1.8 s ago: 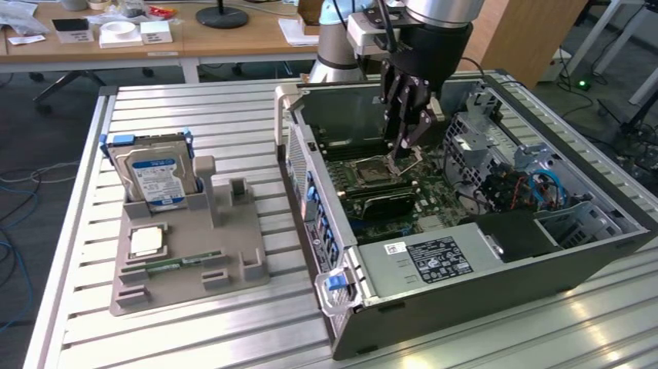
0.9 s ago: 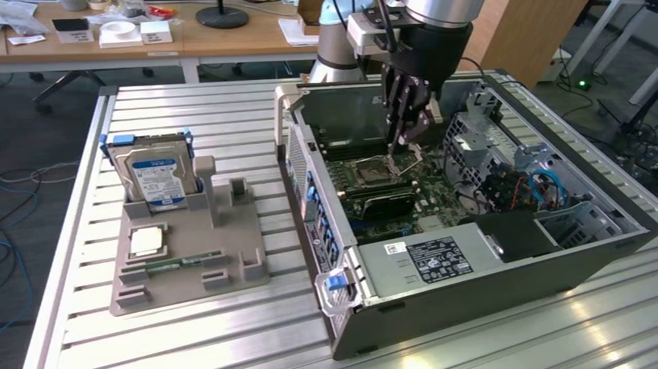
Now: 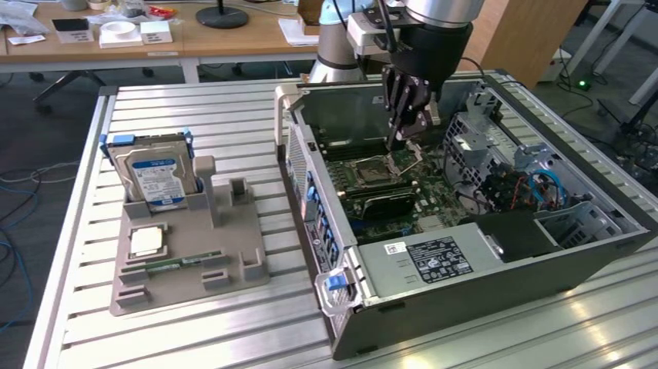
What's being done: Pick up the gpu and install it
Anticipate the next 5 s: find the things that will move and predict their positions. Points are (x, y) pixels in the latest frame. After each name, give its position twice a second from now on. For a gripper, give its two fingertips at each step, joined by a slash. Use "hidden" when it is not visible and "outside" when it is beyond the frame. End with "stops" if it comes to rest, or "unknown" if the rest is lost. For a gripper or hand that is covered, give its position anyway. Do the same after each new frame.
gripper: (393, 148)/(393, 149) (393, 150)/(393, 151) (391, 155)/(391, 156) (390, 160)/(390, 160) (388, 165)/(388, 165) (387, 169)/(387, 169) (386, 173)/(386, 174) (384, 178)/(384, 178) (383, 182)/(383, 182) stops

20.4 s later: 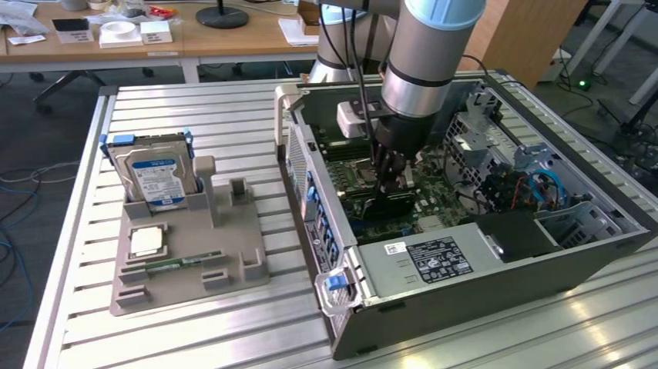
gripper: (379, 197)/(379, 197) (379, 197)/(379, 197) (379, 198)/(380, 198) (380, 198)/(380, 198) (380, 198)/(380, 198) (380, 198)/(380, 199) (380, 198)/(380, 199) (380, 196)/(380, 196) (382, 190)/(382, 191) (385, 184)/(385, 184) (387, 175)/(388, 175)

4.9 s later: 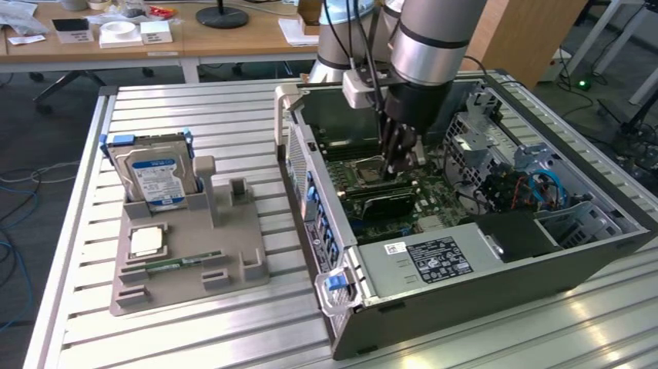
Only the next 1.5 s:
gripper: (387, 177)/(387, 177) (390, 167)/(390, 168) (393, 158)/(394, 159) (395, 155)/(395, 156)

